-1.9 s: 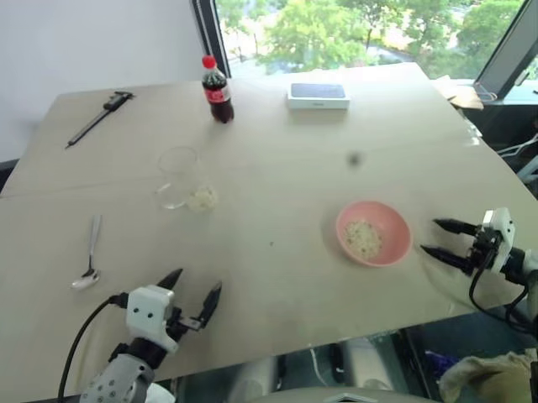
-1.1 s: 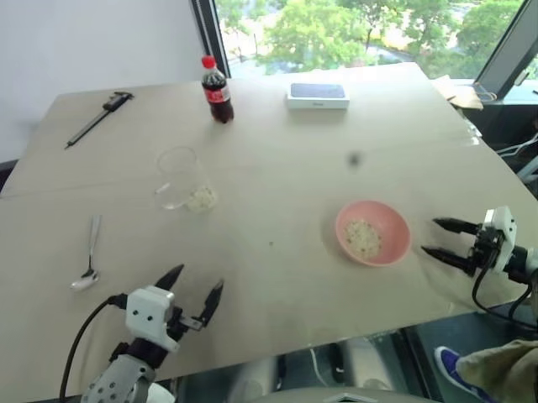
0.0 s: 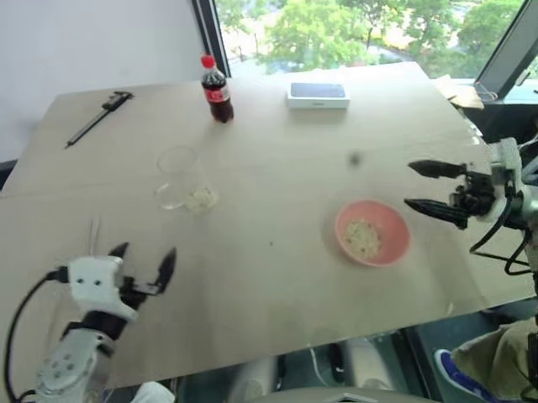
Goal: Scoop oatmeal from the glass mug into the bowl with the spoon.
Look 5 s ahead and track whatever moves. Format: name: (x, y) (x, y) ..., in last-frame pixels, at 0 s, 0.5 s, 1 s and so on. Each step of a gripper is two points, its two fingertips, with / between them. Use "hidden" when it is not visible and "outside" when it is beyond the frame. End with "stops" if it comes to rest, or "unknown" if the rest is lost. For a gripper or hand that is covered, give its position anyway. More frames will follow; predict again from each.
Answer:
metal spoon: (90, 256) (90, 256) (90, 254) (90, 253) (87, 252) (69, 219) (144, 149) (257, 175) (274, 182) stops
left gripper: (128, 243)/(175, 247) (30, 241)/(93, 238) (41, 245)/(90, 240) (70, 249)/(100, 245) (85, 251)/(93, 250) (68, 224)/(74, 223) (138, 157)/(147, 158) (251, 180)/(255, 183) (268, 187)/(271, 190) (270, 186)/(273, 189) (266, 182)/(276, 193)
right gripper: (403, 200)/(408, 165) (361, 236)/(349, 188) (343, 237)/(334, 187) (329, 232)/(325, 183) (324, 230)/(323, 181) (327, 223)/(326, 175) (307, 182)/(317, 148) (272, 149)/(292, 138) (270, 146)/(278, 144) (273, 147)/(279, 146) (278, 148)/(283, 147)

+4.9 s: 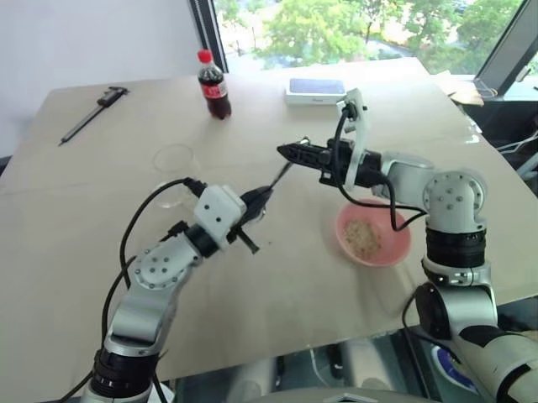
metal spoon: (277, 180) (278, 182) (297, 166) (314, 152) (324, 147) (329, 146) (327, 149) (325, 151) (308, 128) (296, 134) (296, 158)
clear glass mug: (186, 179) (186, 179) (186, 179) (186, 179) (186, 179) (190, 177) (194, 175) (196, 185) (219, 182) (256, 171) (280, 169)
left gripper: (270, 186)/(273, 190) (254, 172)/(284, 201) (179, 189)/(223, 202) (123, 201)/(177, 201) (119, 190)/(170, 192) (126, 183)/(174, 187) (139, 181)/(181, 186) (153, 179)/(172, 184) (187, 165)/(192, 169) (234, 146)/(237, 150) (265, 139)/(267, 144)
right gripper: (277, 149)/(281, 147) (283, 148)/(288, 146) (308, 131)/(312, 129) (328, 117)/(332, 115) (340, 113)/(344, 111) (345, 113)/(349, 111) (343, 115)/(348, 114) (342, 117)/(346, 115) (324, 89)/(328, 87) (303, 96)/(308, 94) (295, 127)/(300, 124)

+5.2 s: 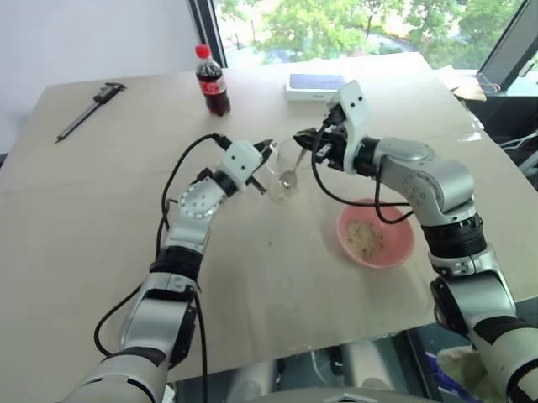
metal spoon: (297, 165) (303, 166) (317, 161) (337, 150) (355, 143) (366, 140) (376, 139) (390, 163) (405, 193) (403, 209) (411, 207)
clear glass mug: (285, 170) (290, 172) (297, 174) (305, 175) (316, 175) (318, 176) (318, 176) (315, 178) (312, 180) (309, 181) (308, 181)
left gripper: (272, 139)/(274, 144) (278, 140)/(279, 145) (284, 142)/(286, 147) (290, 144)/(292, 149) (298, 147)/(299, 152) (299, 147)/(301, 152) (298, 148)/(300, 152) (295, 150)/(297, 154) (291, 153)/(294, 157) (288, 155)/(291, 160) (285, 157)/(288, 161)
right gripper: (293, 137)/(298, 133) (307, 136)/(311, 133) (328, 132)/(333, 129) (352, 120)/(357, 117) (375, 111)/(380, 108) (388, 109)/(392, 106) (400, 111)/(403, 107) (416, 137)/(419, 133) (432, 166)/(435, 162) (425, 176)/(430, 175) (418, 173)/(423, 170)

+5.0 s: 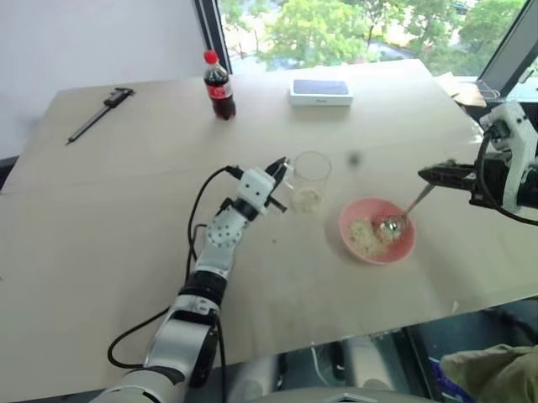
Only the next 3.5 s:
metal spoon: (411, 207) (403, 199) (365, 135) (323, 160) (306, 181) stops
clear glass mug: (308, 181) (305, 181) (302, 181) (300, 183) stops
left gripper: (285, 157)/(288, 161) (282, 158)/(285, 162) (280, 158)/(282, 163) (276, 161)/(279, 166) (272, 162)/(279, 170) (261, 167)/(274, 179) (235, 204)/(249, 212) (210, 241)/(224, 249)
right gripper: (418, 173)/(423, 170) (403, 167)/(409, 163) (386, 96)/(391, 94) (331, 124)/(336, 121) (315, 120)/(323, 116) (336, 90)/(350, 84) (379, 114)/(395, 106) (419, 168)/(433, 159)

